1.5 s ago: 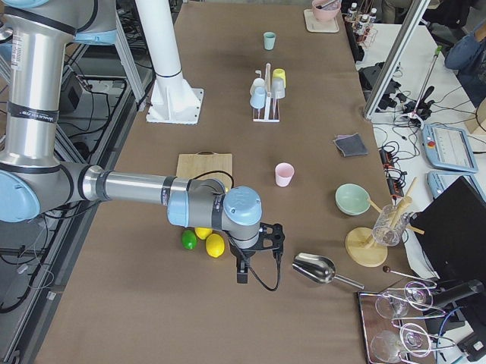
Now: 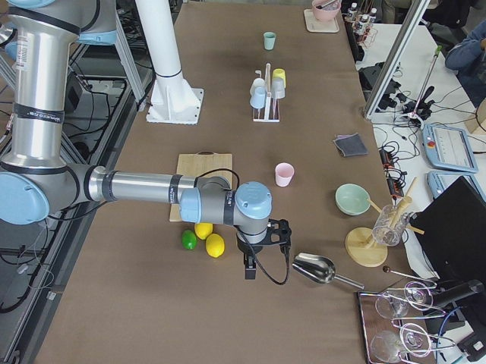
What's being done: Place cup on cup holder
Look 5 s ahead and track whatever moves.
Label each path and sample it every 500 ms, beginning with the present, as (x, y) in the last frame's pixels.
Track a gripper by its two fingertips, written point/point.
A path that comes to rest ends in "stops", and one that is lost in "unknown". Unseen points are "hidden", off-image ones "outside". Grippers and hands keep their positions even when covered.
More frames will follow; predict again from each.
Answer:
robot's left gripper: outside/(275, 3) outside/(275, 3) outside/(275, 3) outside/(282, 5) (295, 12)/(293, 19) (296, 20)/(294, 28) (290, 30)/(286, 37) (284, 35)/(280, 42) (281, 38)/(277, 45) (277, 42)/(274, 48) (272, 44)/(269, 50)
robot's right gripper: (249, 247)/(250, 274) (266, 237)/(269, 263) (270, 217)/(279, 241) (282, 187)/(297, 204) (283, 166)/(301, 178) (287, 156)/(307, 165) (284, 150)/(303, 157) (276, 156)/(296, 161) (276, 159)/(296, 163) (274, 162)/(293, 166) (273, 165)/(293, 167)

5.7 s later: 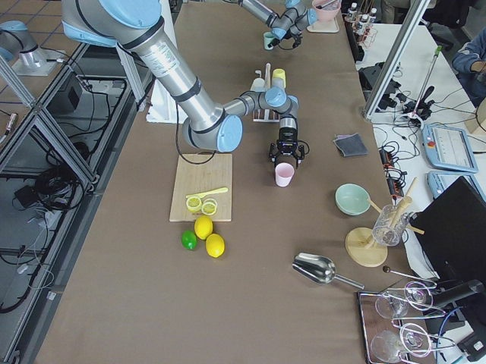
mint green cup: (269, 41) (269, 41) (269, 41) (269, 41) (269, 41) (268, 41) (269, 39) (273, 28) (281, 17) (288, 6) (298, 13)
robot's left gripper: (273, 43)/(269, 49) (275, 45)/(269, 51) (273, 45)/(267, 50) (273, 43)/(267, 48) (273, 44)/(266, 49) (271, 45)/(265, 50) (270, 43)/(265, 47) (274, 32)/(269, 36) (285, 14)/(280, 18) (292, 9)/(286, 14) (303, 17)/(297, 23)
robot's right gripper: (276, 168)/(295, 169) (276, 170)/(297, 171) (275, 172)/(295, 174) (274, 174)/(295, 176) (274, 176)/(294, 178) (273, 178)/(293, 179) (272, 179)/(293, 180) (273, 180)/(293, 182) (273, 181)/(293, 182) stops

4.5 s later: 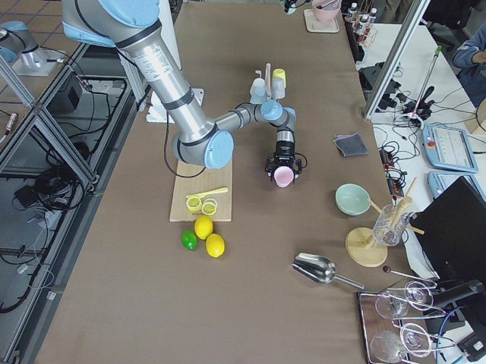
pink cup: (284, 177) (288, 176) (291, 176) (291, 177) (292, 177) (292, 176) (289, 172) (289, 165) (289, 155) (295, 145) (298, 135)
mint green cup: (289, 6) (299, 13) (307, 20) (300, 27) (293, 35) (284, 41) (270, 47) (263, 52) (258, 57) (257, 61) (258, 61)
robot's left gripper: (292, 9)/(286, 14) (303, 17)/(297, 23) (313, 23)/(307, 29) (318, 24)/(311, 30) (304, 38)/(297, 44) (294, 36)/(286, 41) (279, 44)/(272, 50) (270, 49)/(262, 56) (266, 54)/(258, 61) (265, 59)/(257, 66) (266, 59)/(258, 66)
robot's right gripper: (272, 183)/(292, 184) (275, 184)/(291, 185) (283, 184)/(299, 185) (288, 183)/(305, 185) (286, 182)/(303, 186) (283, 176)/(299, 183) (282, 171)/(298, 176) (277, 163)/(293, 169) (280, 154)/(295, 156) (287, 146)/(303, 146) (292, 140)/(307, 139)

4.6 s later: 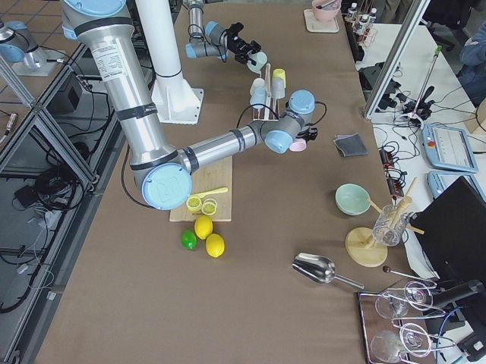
pink cup: (297, 142) (299, 133) (301, 124) (300, 113) (297, 101) (295, 89) (294, 80) (293, 75) (291, 72) (289, 74) (286, 75)
mint green cup: (257, 61) (259, 61) (260, 61) (262, 63) (263, 65) (264, 66) (263, 67) (260, 73) (258, 77) stops
robot's left gripper: (265, 59)/(257, 66) (267, 59)/(259, 66) (269, 58)/(262, 65) (270, 60)/(263, 68) (271, 64)/(263, 71) (272, 63)/(265, 70) (272, 63)/(264, 71) (269, 65)/(262, 73) (269, 61)/(259, 71) (273, 55)/(263, 65) (286, 35)/(276, 45)
robot's right gripper: (289, 144)/(304, 143) (292, 139)/(307, 138) (294, 126)/(308, 125) (294, 116)/(309, 115) (292, 104)/(307, 104) (287, 90)/(301, 91) (290, 79)/(303, 83) (289, 71)/(302, 77) (287, 70)/(300, 75) (284, 72)/(297, 77) (280, 75)/(292, 78)

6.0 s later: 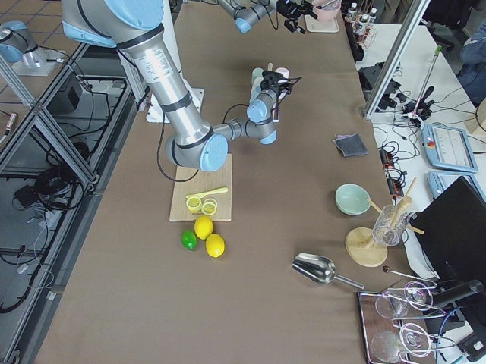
robot's left gripper: (318, 22)/(307, 36) (323, 31)/(311, 43) (322, 31)/(312, 43) (321, 31)/(311, 42) (318, 30)/(309, 40) (310, 26)/(303, 37) (303, 26)/(297, 36) (296, 13)/(295, 21) (292, 6)/(292, 13) outside/(286, 6) outside/(283, 5)

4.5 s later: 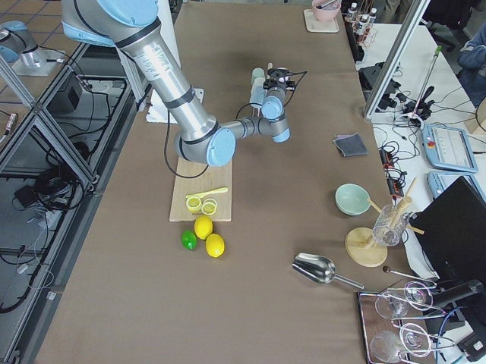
pink cup: (281, 80) (281, 80) (280, 85) (280, 95) stops
robot's left gripper: outside/(286, 5) outside/(283, 5) outside/(282, 5) outside/(283, 4) outside/(277, 1) outside stops
robot's right gripper: (276, 78)/(289, 79) (275, 77)/(288, 78) (273, 78)/(291, 79) (273, 78)/(291, 79) (275, 77)/(293, 78) (287, 82)/(305, 85) (298, 98)/(315, 105) (303, 129)/(317, 142) (304, 168)/(311, 185) (275, 207)/(276, 229) (256, 238)/(255, 263)

